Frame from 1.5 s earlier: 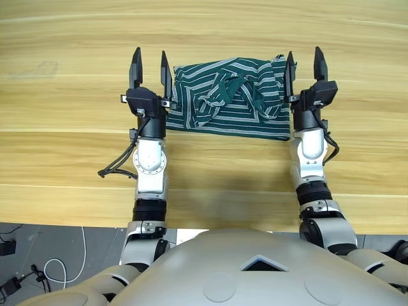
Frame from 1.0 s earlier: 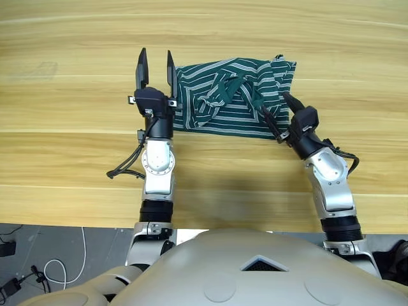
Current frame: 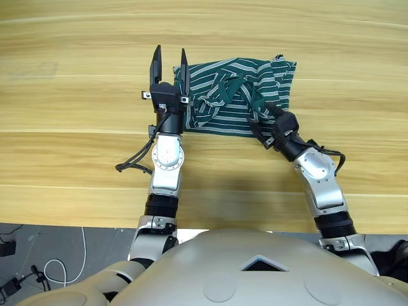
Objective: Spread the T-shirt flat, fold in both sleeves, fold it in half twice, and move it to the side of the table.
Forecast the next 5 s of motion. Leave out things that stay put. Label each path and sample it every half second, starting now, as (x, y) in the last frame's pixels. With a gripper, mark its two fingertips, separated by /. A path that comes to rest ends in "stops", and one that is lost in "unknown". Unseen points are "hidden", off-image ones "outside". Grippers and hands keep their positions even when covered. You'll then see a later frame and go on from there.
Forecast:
left gripper: (159, 45)/(183, 48) (159, 46)/(182, 49) (158, 47)/(182, 50) (157, 46)/(181, 49) (169, 55)/(191, 61) (191, 72)/(209, 82) (209, 87)/(223, 100) (214, 98)/(228, 109) (211, 98)/(226, 108) (212, 99)/(226, 109) (215, 101)/(230, 111)
right gripper: (248, 118)/(266, 103) (250, 116)/(265, 104) (252, 114)/(264, 105) (257, 113)/(264, 108) (261, 99)/(265, 96) (264, 77)/(268, 74) (265, 58)/(270, 55) (261, 47)/(266, 44) (258, 43)/(263, 40) (255, 44)/(260, 41) (253, 46)/(258, 42)

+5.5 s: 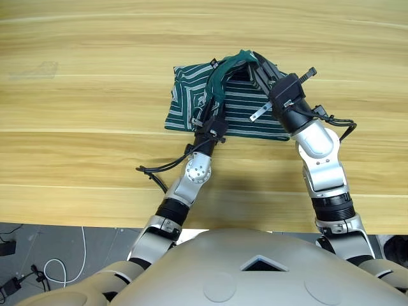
green striped T-shirt: (230, 97) (230, 98) (229, 99) (224, 94) (235, 61) (237, 61) (235, 8) (244, 49) (229, 112) (226, 135) (226, 136)
left gripper: (214, 97)/(223, 101) (215, 97)/(221, 98) (217, 96)/(221, 98) (159, 59)/(164, 61) (167, 0)/(171, 2) outside outside (187, 73)/(188, 76) (193, 163)/(192, 166) (196, 195)/(196, 201) (215, 180)/(214, 217)
right gripper: (249, 55)/(254, 52) (247, 61)/(252, 57) (247, 66)/(252, 62) (270, 55)/(275, 52) (341, 0)/(346, 0) outside outside (300, 35)/(302, 30) (289, 154)/(290, 147) (275, 190)/(277, 182) (271, 164)/(269, 136)

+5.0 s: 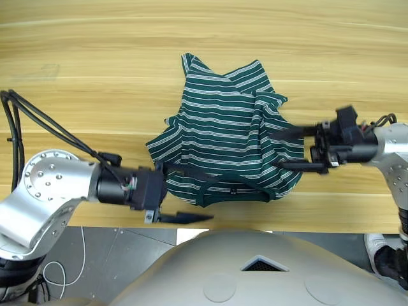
green striped T-shirt: (226, 136) (228, 136) (229, 136) (221, 132) (220, 143) (222, 146) (229, 145) (233, 143) (232, 141) (231, 136) (231, 136)
left gripper: (215, 180)/(214, 217) (214, 99)/(224, 128) (206, 110)/(211, 133) (183, 108)/(190, 128) (187, 125)/(194, 144) (194, 129)/(197, 149) (198, 131)/(201, 152) (199, 132)/(203, 151) (199, 112)/(205, 134) (197, 50)/(213, 79) (212, 48)/(220, 72)
right gripper: (271, 164)/(269, 136) (250, 49)/(265, 25) (267, 74)/(277, 56) (294, 76)/(307, 63) (285, 54)/(302, 36) (247, 80)/(253, 58) (274, 87)/(280, 65) (285, 84)/(296, 64) (271, 52)/(291, 38) (316, 0)/(355, 0) (334, 0)/(379, 0)

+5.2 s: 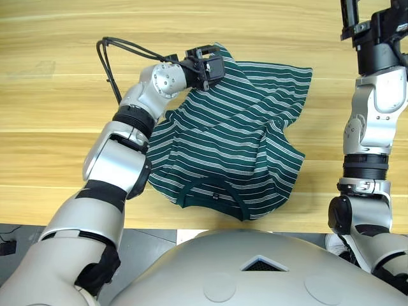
green striped T-shirt: (231, 136) (208, 124) (205, 124) (202, 124) (203, 124) (204, 124) (226, 114) (229, 114) stops
left gripper: (218, 48)/(223, 69) (162, 58)/(171, 79) (146, 44)/(161, 66) (129, 30)/(151, 52) (110, 15)/(144, 28) (89, 0)/(139, 0) (92, 0)/(141, 0) (101, 63)/(135, 63) (114, 122)/(133, 117) (127, 137)/(139, 130) (135, 135)/(142, 131)
right gripper: (341, 0)/(389, 0) (331, 0)/(376, 0) (296, 18)/(329, 8) (260, 37)/(282, 17) (250, 60)/(265, 39) (246, 85)/(255, 66) (276, 80)/(290, 61) (336, 36)/(360, 27) (389, 6)/(405, 16) (404, 6)/(407, 27) (399, 9)/(407, 29)

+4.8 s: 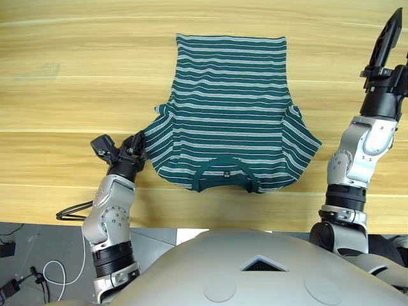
left gripper: (133, 136)/(143, 131) (138, 135)/(142, 133) (144, 130)/(148, 129) (150, 126)/(154, 126) (160, 120)/(163, 120) (179, 121)/(182, 122) (186, 131)/(189, 132) (190, 135)/(195, 138) (189, 122)/(204, 136) (188, 109)/(213, 134) (133, 72)/(174, 95)
right gripper: (402, 8)/(407, 29) (395, 10)/(407, 31) (384, 14)/(404, 27) (373, 17)/(400, 22) (365, 20)/(394, 24) (358, 25)/(387, 27) (356, 25)/(385, 27) (357, 27)/(385, 29) (359, 31)/(385, 33) (361, 35)/(384, 38) (360, 88)/(373, 89)

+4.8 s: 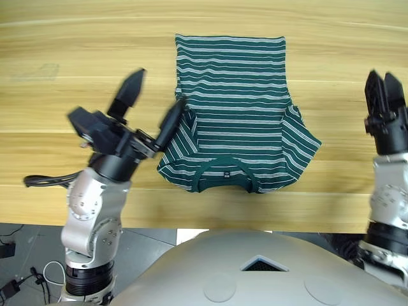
left gripper: (143, 69)/(185, 97) (116, 77)/(158, 92) (96, 85)/(138, 89) (105, 90)/(145, 95) (113, 96)/(152, 100) (119, 99)/(156, 104) (122, 101)/(158, 106) (126, 104)/(160, 108) (131, 105)/(165, 109) (137, 105)/(171, 110) (140, 105)/(174, 111)
right gripper: (374, 70)/(388, 73) (339, 115)/(350, 113) (311, 150)/(320, 144) (315, 145)/(323, 141) (318, 141)/(326, 137) (316, 136)/(323, 133) (311, 131)/(316, 128) (306, 125)/(309, 123) (280, 134)/(283, 132) (259, 149)/(262, 143) (255, 162)/(259, 150)

